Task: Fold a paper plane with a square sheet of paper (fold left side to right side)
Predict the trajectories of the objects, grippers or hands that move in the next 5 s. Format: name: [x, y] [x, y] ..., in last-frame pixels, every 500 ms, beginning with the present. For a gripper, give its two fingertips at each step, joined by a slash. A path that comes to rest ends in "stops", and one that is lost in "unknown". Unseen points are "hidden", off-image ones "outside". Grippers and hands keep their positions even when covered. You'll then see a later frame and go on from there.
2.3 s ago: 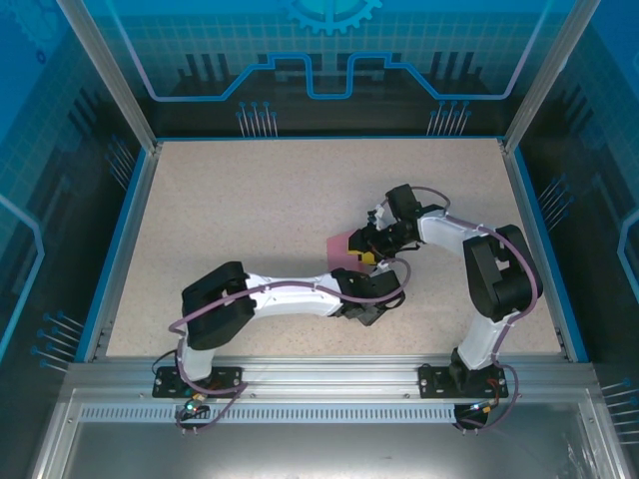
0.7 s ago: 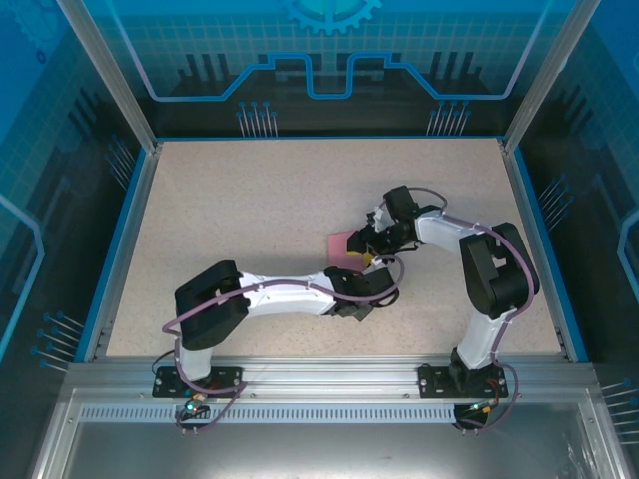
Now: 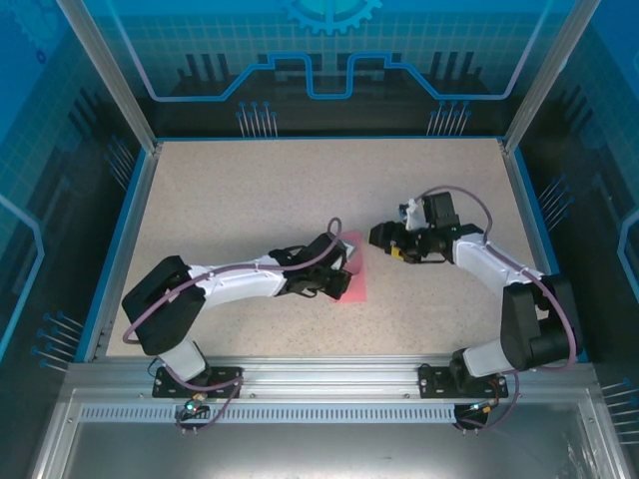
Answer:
robot's left gripper: [345, 283]/[345, 283] [337, 277]/[337, 277] stops
robot's right gripper: [368, 241]/[386, 251] [362, 283]/[364, 283] [363, 292]/[363, 292] [363, 293]/[364, 293] [363, 293]/[364, 293] [363, 293]/[364, 293] [363, 293]/[364, 293] [363, 293]/[364, 293] [357, 280]/[357, 280] [342, 267]/[342, 267] [343, 270]/[343, 270]

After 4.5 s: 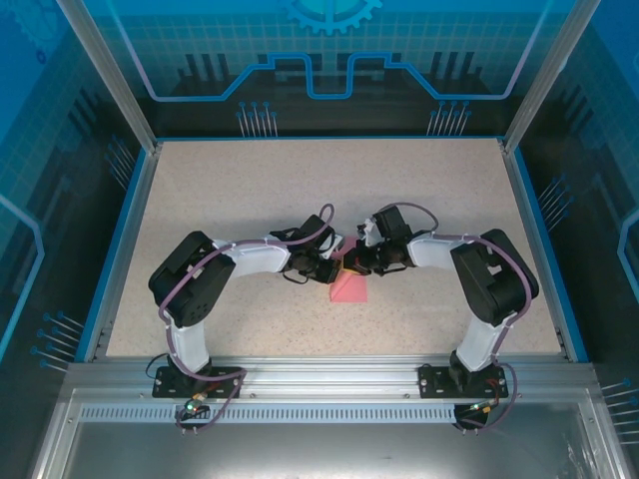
robot's left gripper: [333, 276]/[333, 276] [334, 276]/[334, 276] [333, 276]/[334, 276] [330, 273]/[336, 275] [335, 279]/[342, 280] [345, 297]/[351, 298] [343, 295]/[349, 296] [341, 294]/[348, 295] [339, 297]/[345, 298] [333, 302]/[336, 303] [332, 292]/[336, 293]

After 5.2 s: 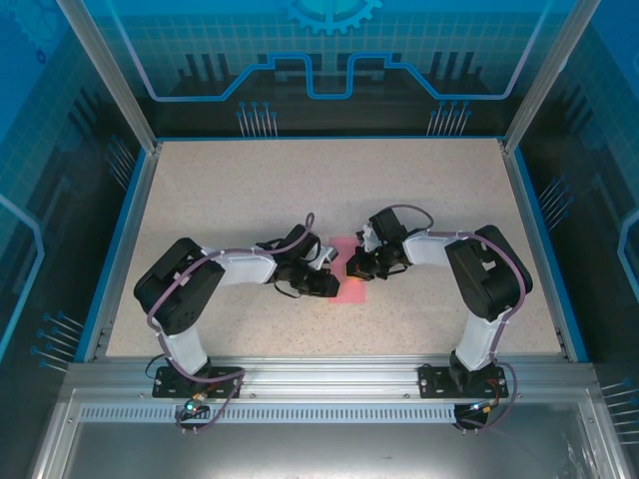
robot's left gripper: [333, 294]/[338, 294] [334, 295]/[338, 296] [333, 295]/[338, 296] [333, 295]/[338, 296] [333, 295]/[338, 296] [333, 295]/[338, 296] [334, 295]/[339, 295] [346, 285]/[350, 286] [348, 290]/[351, 291] [339, 296]/[342, 297] [318, 300]/[323, 300]
robot's right gripper: [347, 275]/[347, 275] [348, 279]/[348, 279] [343, 283]/[343, 283] [348, 286]/[348, 286] [359, 276]/[359, 276] [374, 266]/[374, 266] [356, 276]/[356, 276] [357, 276]/[357, 276] stops

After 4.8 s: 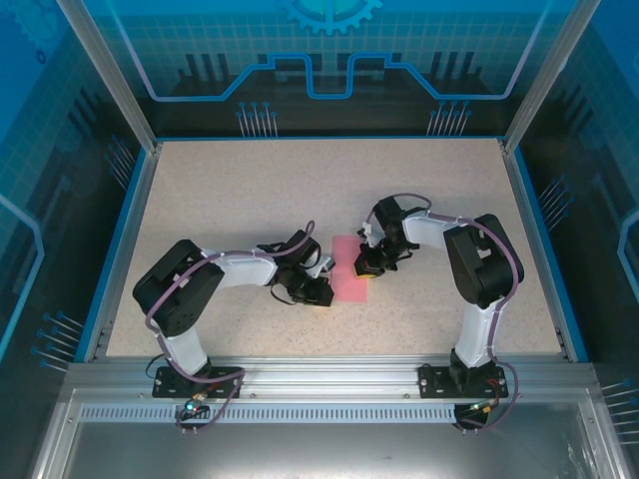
pink sheet of paper: [348, 268] [348, 268] [348, 268] [350, 266] [353, 262] [355, 257] [341, 192] [326, 184] [329, 201] [328, 239] [321, 262]
robot's left gripper: [327, 304]/[330, 304] [317, 274]/[327, 274] [333, 270]/[341, 269] [337, 267]/[337, 267] [335, 267]/[335, 267] [300, 235]/[320, 232] [303, 204]/[315, 205] [315, 193]/[317, 194] [318, 207]/[319, 207] [315, 257]/[315, 257] [316, 270]/[316, 270]
robot's right gripper: [357, 276]/[357, 276] [367, 257]/[381, 261] [368, 264]/[382, 269] [363, 266]/[377, 272] [350, 264]/[357, 267] [357, 243]/[357, 243] [352, 184]/[352, 184] [336, 187]/[336, 187] [358, 193]/[366, 194] [429, 220]/[458, 229] [444, 230]/[477, 242]

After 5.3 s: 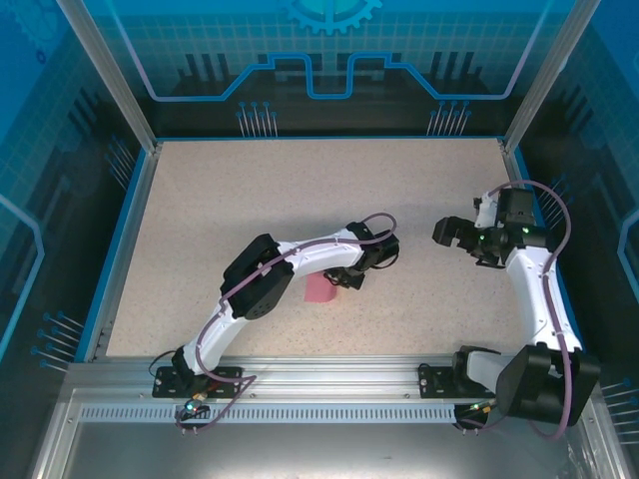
robot's left gripper: [330, 276]/[336, 279] [341, 264]/[361, 267] [294, 265]/[315, 260] [302, 276]/[321, 270] [304, 280]/[321, 275] [311, 281]/[322, 278] [312, 281]/[320, 278] [312, 279]/[319, 277] [315, 279]/[315, 279] [319, 280]/[319, 280] [320, 282]/[320, 282]
robot's right gripper: [438, 234]/[469, 246] [406, 243]/[432, 251] [350, 245]/[358, 247] [337, 243]/[344, 244] [339, 246]/[346, 247] [339, 246]/[346, 247] [338, 246]/[346, 247] [338, 245]/[346, 246] [337, 244]/[348, 244] [343, 283]/[360, 269] [333, 309]/[347, 285]

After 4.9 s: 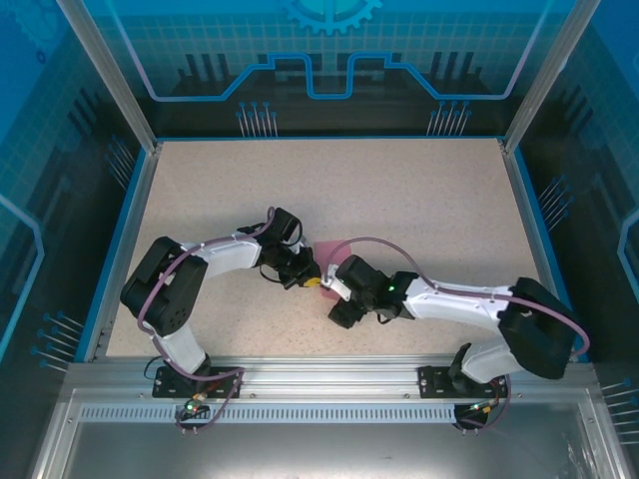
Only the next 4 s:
robot's left gripper: [320, 282]/[320, 282] [320, 282]/[320, 282] [315, 285]/[320, 281] [306, 264]/[311, 261] [331, 257]/[334, 256] [332, 265]/[334, 264] stops
robot's right gripper: [335, 311]/[350, 286] [328, 299]/[335, 285] [330, 294]/[330, 294] [331, 296]/[331, 296] [330, 296]/[330, 296] [337, 289]/[337, 289] [347, 285]/[347, 285] stops

